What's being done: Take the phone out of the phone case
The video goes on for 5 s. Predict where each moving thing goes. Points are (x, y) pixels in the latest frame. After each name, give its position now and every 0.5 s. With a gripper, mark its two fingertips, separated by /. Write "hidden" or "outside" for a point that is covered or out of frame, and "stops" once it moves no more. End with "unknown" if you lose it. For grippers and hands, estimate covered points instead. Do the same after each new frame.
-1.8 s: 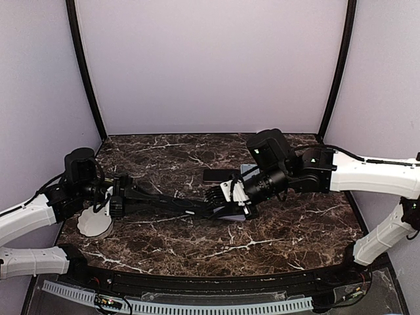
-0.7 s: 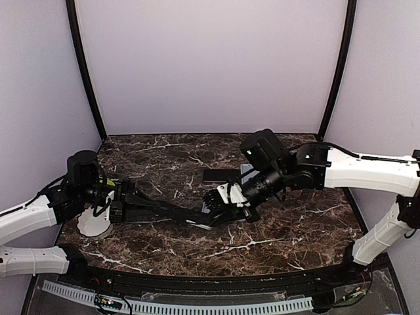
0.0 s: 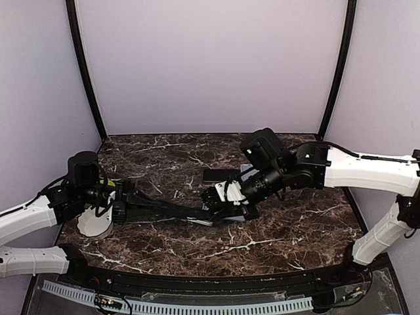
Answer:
white-edged smartphone: (186, 213) (188, 205) (189, 200) (189, 196) (187, 188) (185, 179) (188, 182) (191, 185) (191, 187) stops
black phone case: (186, 212) (188, 204) (189, 198) (189, 194) (187, 186) (185, 178) (188, 181) (191, 185) (191, 187) stops
robot's left gripper: (160, 206)/(159, 210) (161, 202)/(160, 206) (161, 198)/(161, 203) (162, 193)/(162, 198) (164, 189)/(164, 194) (162, 176)/(162, 180) (162, 175)/(163, 179) (163, 179)/(163, 184) (163, 181)/(162, 186) stops
robot's right gripper: (211, 219)/(209, 215) (214, 206)/(212, 202) (214, 198)/(213, 194) (215, 192)/(215, 187) (240, 178)/(245, 162) (248, 189)/(255, 166) (233, 202)/(233, 178) (227, 212)/(226, 189) (226, 212)/(224, 188) (224, 213)/(221, 190) (223, 212)/(220, 190)

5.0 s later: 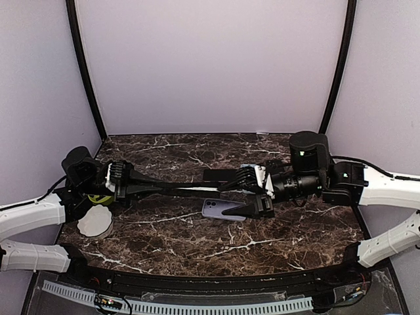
white-edged smartphone: (190, 190) (190, 189) (189, 189) (189, 189) (188, 189) (188, 192) (188, 196) (188, 197) (188, 200) (188, 203) (194, 196)
black phone case: (190, 190) (190, 189) (189, 189) (189, 188) (188, 188) (188, 192) (188, 195) (188, 197) (188, 199) (188, 202) (194, 194)
robot's left gripper: (162, 183)/(162, 188) (162, 184)/(161, 189) (162, 184)/(161, 189) (161, 184)/(161, 189) (162, 185)/(162, 189) (163, 187)/(163, 192) (163, 191)/(163, 195) (164, 193)/(164, 197) (164, 190)/(164, 198) (163, 181)/(162, 204) (165, 174)/(166, 195)
robot's right gripper: (223, 212)/(220, 189) (220, 208)/(218, 186) (217, 205)/(215, 184) (212, 204)/(211, 186) (205, 203)/(205, 188) (203, 202)/(203, 193) (203, 207)/(202, 198) (202, 206)/(202, 200) (201, 201)/(202, 198) (202, 205)/(202, 202) (211, 196)/(211, 193)

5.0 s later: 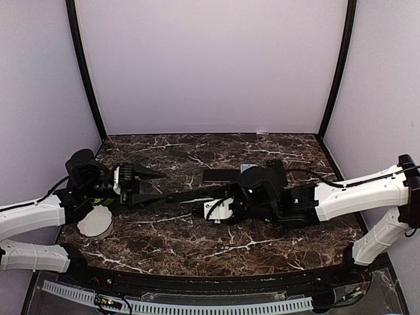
white-edged smartphone: (194, 197) (196, 183) (195, 158) (194, 133) (183, 123) (168, 127) (158, 133) (156, 137) (153, 142) stops
black phone case: (194, 195) (196, 181) (194, 157) (193, 132) (183, 122) (169, 127) (158, 133) (156, 137) (153, 142) stops
robot's left gripper: (165, 175)/(166, 196) (168, 166)/(170, 184) (162, 157)/(166, 176) (155, 149)/(161, 169) (158, 154)/(161, 173) (157, 157)/(159, 175) (161, 159)/(162, 172) (162, 159)/(163, 173) (162, 161)/(163, 171) (163, 163)/(163, 169) (163, 162)/(163, 166)
robot's right gripper: (211, 197)/(211, 195) (213, 182)/(212, 180) (215, 173)/(215, 170) (218, 154)/(219, 151) (199, 138)/(199, 136) (186, 145)/(186, 143) (175, 153)/(175, 151) (173, 158)/(173, 156) (171, 161)/(171, 159) stops

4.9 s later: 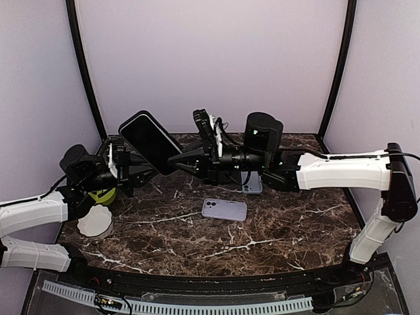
white-edged smartphone: (151, 143) (151, 142) (167, 132) (206, 109) (232, 121) (253, 149) (266, 173) (267, 192) (262, 204) (249, 203) (234, 206)
black phone case: (151, 142) (152, 141) (153, 133) (153, 116) (164, 127) (178, 149) (188, 173) (187, 184) stops
lavender phone case: (224, 209) (224, 209) (224, 209) (224, 209) (224, 209) (224, 209) (224, 209) (224, 209) (224, 209) (219, 210) (202, 213)
robot's left gripper: (163, 163)/(163, 166) (162, 158)/(163, 161) (156, 146)/(158, 149) (153, 143)/(155, 146) (161, 131)/(163, 132) (178, 165)/(180, 165) (183, 189)/(184, 189) (179, 195)/(184, 193) (165, 195)/(178, 192) (151, 164)/(164, 165) (146, 153)/(160, 155)
robot's right gripper: (169, 162)/(169, 159) (169, 161)/(169, 159) (172, 159)/(172, 157) (225, 113)/(227, 112) (229, 139)/(231, 137) (250, 148)/(252, 147) (272, 183)/(273, 182) (272, 202)/(273, 202) (267, 212)/(268, 212) (253, 210)/(255, 211) (238, 213)/(240, 214)

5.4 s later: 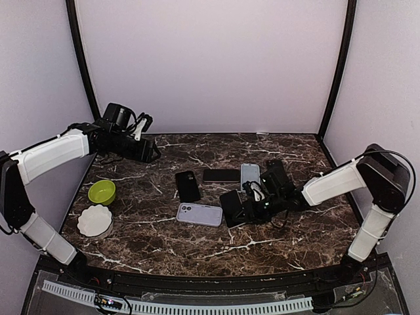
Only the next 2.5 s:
robot's left gripper: (146, 153)/(160, 155) (145, 153)/(159, 155) (128, 144)/(144, 148) (98, 143)/(123, 149) (81, 134)/(108, 135) (83, 133)/(109, 135)
robot's right gripper: (234, 218)/(242, 220) (237, 208)/(252, 207) (255, 152)/(277, 151) (303, 129)/(327, 134) (308, 126)/(330, 133) (305, 125)/(327, 131)

